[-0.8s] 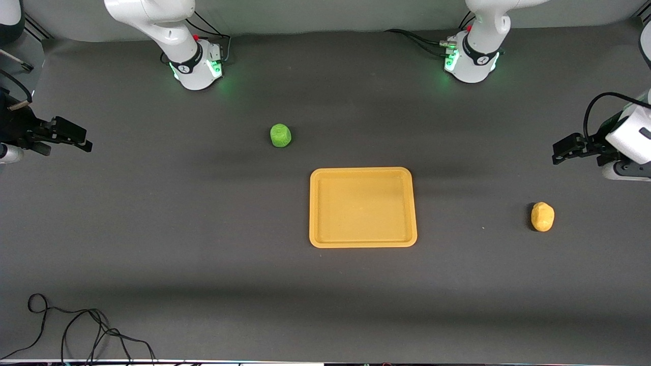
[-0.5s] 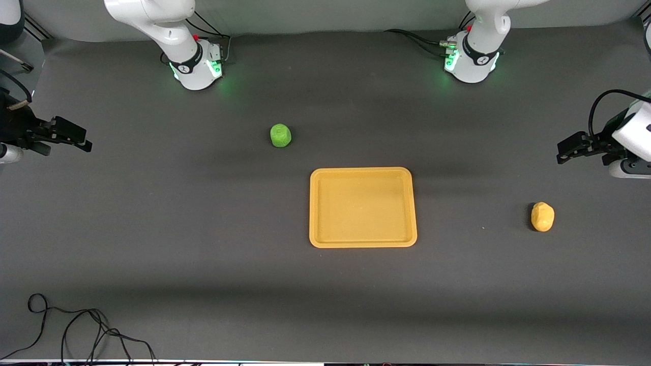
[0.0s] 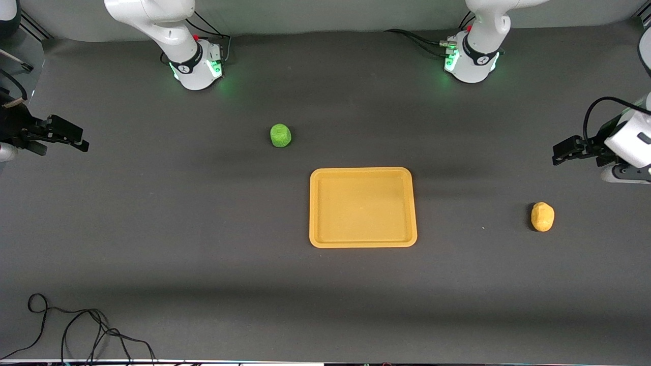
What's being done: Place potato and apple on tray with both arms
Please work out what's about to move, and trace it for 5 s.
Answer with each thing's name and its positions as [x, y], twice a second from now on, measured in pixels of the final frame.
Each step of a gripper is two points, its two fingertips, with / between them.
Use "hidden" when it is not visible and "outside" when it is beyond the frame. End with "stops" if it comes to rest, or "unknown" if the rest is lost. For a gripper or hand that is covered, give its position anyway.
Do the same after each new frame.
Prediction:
green apple: [281, 135] [281, 135] [281, 135] [281, 135] [281, 135] [281, 135] [281, 135] [281, 135] [281, 135] [281, 134] [264, 123]
yellow potato: [542, 217] [542, 217] [542, 217] [542, 217] [544, 218] [527, 220] [484, 218] [428, 210] [398, 204] stops
robot's left gripper: [556, 162]/[596, 163] [530, 178]/[563, 182] [541, 192]/[568, 199] [537, 205]/[564, 214] [532, 219]/[548, 225] [522, 219]/[539, 223] [476, 220]/[494, 220] [407, 205]/[424, 203] [393, 204]/[408, 203] stops
robot's right gripper: [47, 151]/[86, 148] [54, 153]/[93, 149] [129, 144]/[167, 141] [219, 114]/[254, 112] [254, 86]/[286, 86] [236, 96]/[268, 97] [252, 116]/[280, 115] [266, 134]/[292, 133] [267, 140]/[291, 140] [274, 138]/[290, 138] [256, 132]/[274, 132]

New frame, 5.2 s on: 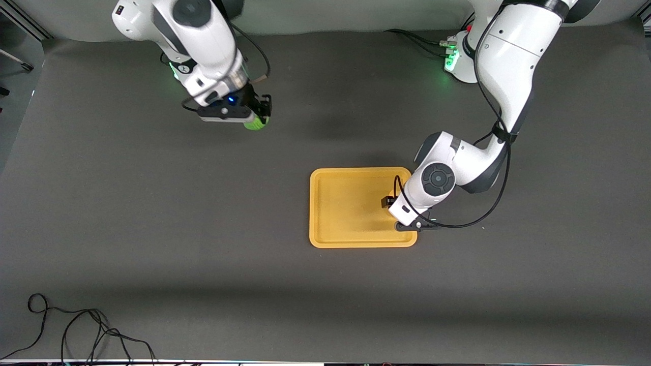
green apple: [254, 118] [243, 125] [283, 165] [336, 172] hidden hidden [357, 206] stops
robot's left gripper: [389, 206]/[416, 204] [419, 218]/[450, 215] [524, 189]/[565, 192] [555, 170]/[597, 178] [553, 168]/[595, 176] [552, 165]/[593, 173] [550, 164]/[590, 172] [549, 164]/[589, 172] [554, 163]/[594, 170] stops
robot's right gripper: [243, 121]/[263, 122] [225, 127]/[247, 129] [258, 171]/[281, 174] [331, 177]/[354, 177] [353, 191]/[372, 190] [349, 208]/[367, 207] [345, 210]/[372, 209] [334, 181]/[369, 181] [259, 156]/[299, 159] [124, 159]/[164, 162] [52, 153]/[90, 155]

